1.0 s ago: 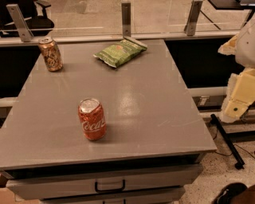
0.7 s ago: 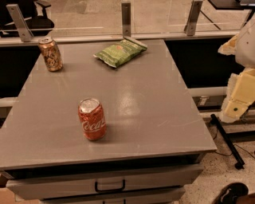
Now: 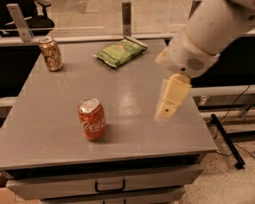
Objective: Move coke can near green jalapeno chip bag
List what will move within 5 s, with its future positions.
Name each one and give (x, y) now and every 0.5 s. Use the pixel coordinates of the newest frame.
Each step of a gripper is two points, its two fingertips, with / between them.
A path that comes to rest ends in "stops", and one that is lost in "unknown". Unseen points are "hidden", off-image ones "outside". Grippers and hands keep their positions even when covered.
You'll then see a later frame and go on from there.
red Coca-Cola can: (92, 120) (92, 120) (92, 120) (92, 120) (90, 120) (95, 106) (106, 80) (106, 77) (106, 74) (125, 56) (136, 46)
robot gripper with yellow fingers: (160, 120)/(157, 60) (123, 133)/(121, 76) (103, 149)/(102, 92) (89, 147)/(90, 100) (78, 137)/(83, 104) (81, 112)/(86, 92) (92, 84)/(98, 65) (92, 81)/(98, 62) (92, 78)/(98, 59) (113, 60)/(119, 42) (125, 49)/(131, 33)

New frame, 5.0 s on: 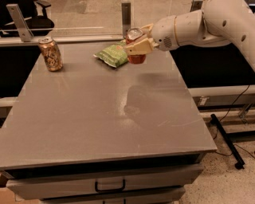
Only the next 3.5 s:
red Coca-Cola can: (136, 46) (141, 48) (142, 49) (142, 51) (142, 53) stops
robot gripper with yellow fingers: (125, 49)/(131, 33) (131, 50)/(137, 35) (132, 50)/(138, 37) (131, 52)/(138, 38) (126, 57)/(137, 37) (126, 59)/(141, 33) (146, 58)/(168, 23) (164, 58)/(190, 14)

